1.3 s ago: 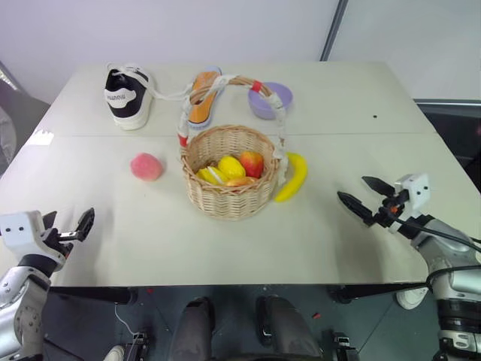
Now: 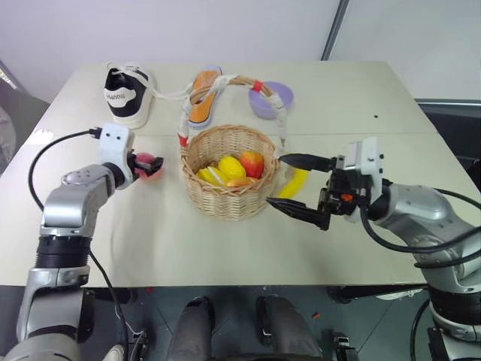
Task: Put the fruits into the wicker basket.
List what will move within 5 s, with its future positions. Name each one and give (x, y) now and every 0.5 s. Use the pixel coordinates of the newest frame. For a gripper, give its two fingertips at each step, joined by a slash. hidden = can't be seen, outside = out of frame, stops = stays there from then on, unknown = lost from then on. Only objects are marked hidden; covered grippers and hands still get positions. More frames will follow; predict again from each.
pink peach: (147, 167) (144, 165) (190, 147) (215, 150) (231, 159) (234, 161) (234, 161) (234, 161) (234, 161) (234, 161) (228, 161)
yellow banana: (295, 177) (295, 177) (302, 179) (299, 178) (293, 176) (292, 175) (291, 178) (289, 178) (289, 177) (293, 168) (320, 165)
left gripper: (138, 155)/(163, 162) (135, 159)/(158, 167) (185, 139)/(206, 156) (186, 147)/(206, 171) (171, 164)/(190, 192) (168, 167)/(188, 195) (165, 168)/(186, 194) (160, 163)/(180, 190) (164, 161)/(184, 188) (168, 158)/(187, 187) (163, 159)/(182, 186)
right gripper: (278, 157)/(265, 199) (273, 160)/(261, 201) (286, 158)/(272, 196) (294, 159)/(275, 185) (299, 161)/(276, 174) (290, 162)/(284, 163) (323, 161)/(319, 162) (313, 158)/(287, 168) (305, 165)/(278, 173) (300, 165)/(285, 171) (330, 162)/(316, 172)

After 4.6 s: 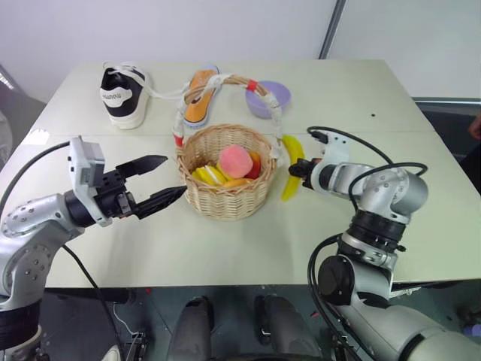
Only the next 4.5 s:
pink peach: (234, 161) (227, 162) (227, 162) (227, 162) (233, 159) (233, 159) (234, 159) (250, 158) (361, 136) (381, 145)
yellow banana: (295, 165) (327, 165) (234, 131) (213, 133) (212, 152) (211, 156) (213, 152) (226, 150) (331, 118) (357, 126)
wicker basket: (228, 164) (219, 165) (219, 164) (219, 163) (219, 163) (219, 163) (221, 161) (245, 155) (357, 126) (379, 135)
left gripper: (168, 158)/(188, 187) (161, 159)/(181, 185) (142, 164)/(163, 187) (140, 164)/(162, 185) (145, 161)/(167, 183) (146, 161)/(168, 183) (149, 161)/(170, 183) (169, 156)/(189, 182) (224, 158)/(239, 190) (226, 160)/(241, 190)
right gripper: (299, 163)/(289, 169) (337, 162)/(322, 173) (249, 133)/(234, 144) (227, 134)/(214, 144) (224, 149)/(210, 158) (259, 142)/(240, 164) (273, 131)/(258, 147) (296, 122)/(288, 125) (416, 108)/(409, 109) (428, 131)/(421, 131)

